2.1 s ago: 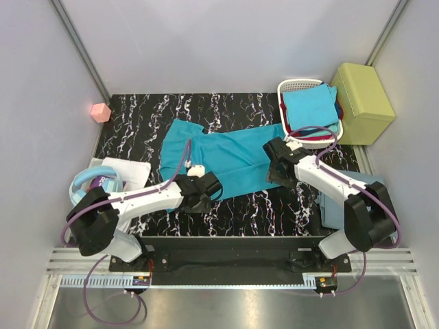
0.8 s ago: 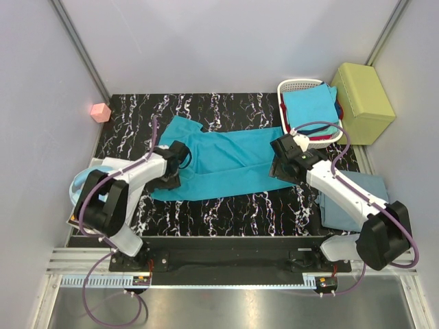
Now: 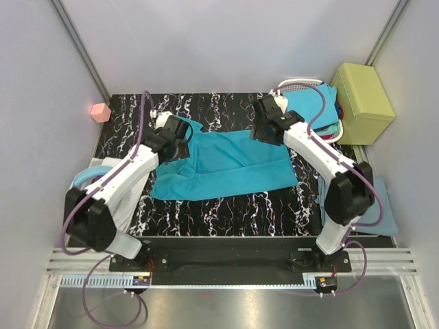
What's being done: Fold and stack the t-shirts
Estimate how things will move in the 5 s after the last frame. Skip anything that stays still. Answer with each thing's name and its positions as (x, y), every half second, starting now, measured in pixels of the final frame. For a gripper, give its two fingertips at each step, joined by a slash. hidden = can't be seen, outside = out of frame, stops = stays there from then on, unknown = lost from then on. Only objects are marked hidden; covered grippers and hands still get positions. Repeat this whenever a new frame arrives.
robot's left gripper: (160, 158)/(180, 154) (170, 167)/(186, 164) (179, 170)/(184, 170) (178, 166)/(178, 166) (177, 159)/(177, 159) (174, 156)/(175, 156) (166, 162)/(188, 161) (161, 176)/(184, 174) (169, 189)/(190, 187) (178, 193)/(198, 191) (178, 194)/(198, 192)
robot's right gripper: (256, 137)/(270, 141) (259, 147)/(273, 150) (263, 151)/(277, 154) (263, 154)/(277, 156) (264, 155)/(277, 158) (264, 157)/(278, 160) (264, 158)/(278, 160) (262, 159)/(275, 161) (262, 160)/(275, 162) (261, 184)/(274, 187) (263, 197)/(275, 201)

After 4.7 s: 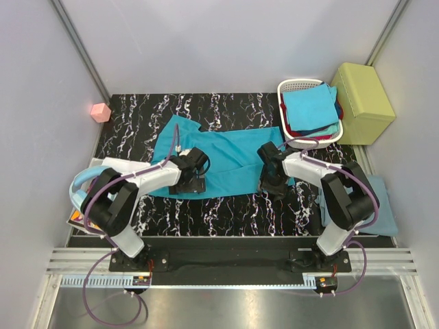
robot's left gripper: (178, 194)/(198, 192) (178, 194)/(198, 192) (175, 196)/(196, 194) (174, 198)/(194, 197) (174, 197)/(195, 197) (166, 151)/(190, 147) (150, 177)/(168, 171) (147, 175)/(164, 170) (170, 134)/(190, 131) (178, 116)/(196, 112) (183, 124)/(199, 120)
robot's right gripper: (261, 195)/(274, 199) (260, 178)/(272, 182) (272, 167)/(281, 170) (278, 181)/(286, 183) (279, 193)/(289, 197) (250, 135)/(256, 137) (225, 167)/(228, 167) (232, 154)/(239, 154) (247, 128)/(254, 129) (246, 134)/(253, 134) (243, 136)/(249, 137)

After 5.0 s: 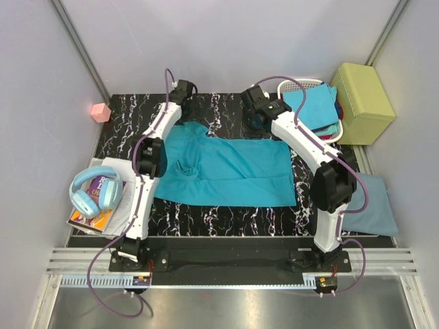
robot's left gripper: (183, 124)/(199, 120) (184, 123)/(188, 121) (176, 123)/(187, 120) (180, 125)/(180, 125) (176, 131)/(187, 128) (176, 113)/(190, 109) (179, 121)/(190, 118) (178, 122)/(189, 118) (177, 124)/(186, 121) (178, 124)/(180, 123) (179, 130)/(179, 130)
robot's right gripper: (243, 136)/(249, 137) (242, 140)/(247, 141) (242, 142)/(247, 142) (241, 142)/(247, 142) (241, 143)/(246, 144) (242, 147)/(247, 147) (242, 148)/(248, 149) (242, 148)/(247, 149) (242, 149)/(247, 149) (241, 148)/(246, 149) (258, 133)/(265, 135)

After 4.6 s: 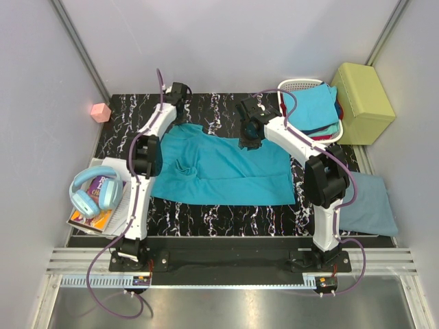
robot's left gripper: (179, 124)/(179, 124) (180, 130)/(181, 130) (184, 131)/(184, 131) (184, 132)/(184, 132) (183, 135)/(183, 135) (180, 137)/(180, 137) (178, 135)/(178, 135) (175, 137)/(175, 137) (171, 135)/(171, 135) stops
robot's right gripper: (243, 148)/(247, 148) (261, 129)/(269, 132) (262, 141)/(269, 142) (265, 141)/(272, 143) (267, 129)/(275, 132) (274, 132)/(282, 134) (271, 138)/(278, 140) (271, 141)/(275, 142) (268, 141)/(277, 143) (268, 140)/(277, 142) (271, 132)/(280, 134)

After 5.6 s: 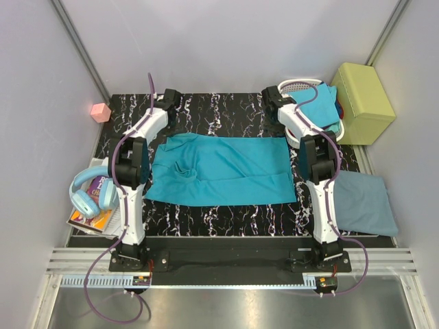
teal t-shirt: (220, 171) (220, 171) (220, 171) (221, 171) (222, 173) (222, 175) (223, 177) (224, 181) (225, 184) (226, 182) (225, 176)
robot's left gripper: (170, 136)/(170, 136) (172, 136)/(172, 136) (174, 137)/(174, 137) (175, 138)/(175, 138) (176, 129)/(176, 129) (172, 134)/(172, 134) (170, 146)/(170, 146) (167, 159)/(167, 159) (164, 172)/(164, 172) (171, 148)/(171, 148) (175, 136)/(175, 136)
robot's right gripper: (269, 131)/(278, 134) (269, 132)/(277, 135) (270, 139)/(276, 141) (276, 141)/(276, 141) (281, 138)/(281, 138) (279, 137)/(279, 137) (284, 155)/(284, 155) (282, 166)/(282, 166) (285, 177)/(285, 177) (278, 148)/(278, 148) (277, 137)/(277, 137)

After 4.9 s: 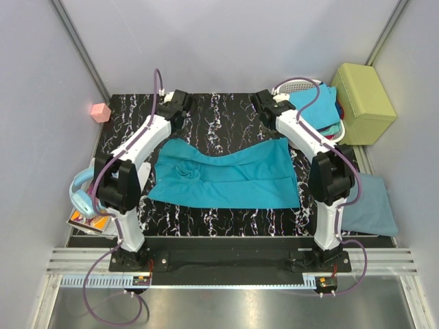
teal t-shirt: (225, 178) (227, 163) (227, 161) (228, 166) (229, 174) (230, 176) (230, 177) (230, 177) (225, 177) (218, 176) (211, 176)
robot's left gripper: (175, 136)/(175, 136) (172, 118)/(172, 118) (172, 118)/(172, 118) (168, 131)/(168, 131) (169, 159)/(169, 159) (165, 170)/(172, 169) (159, 148)/(181, 143) (186, 159)/(188, 158) (188, 167)/(189, 167) (172, 169)/(173, 169) (161, 165)/(173, 162)
robot's right gripper: (277, 137)/(277, 137) (285, 126)/(285, 126) (282, 126)/(282, 126) (290, 139)/(290, 139) (290, 157)/(290, 157) (290, 168)/(290, 168) (280, 139)/(285, 140) (280, 153)/(280, 153) (277, 164)/(277, 164) (278, 165)/(278, 165) (276, 159)/(276, 159)

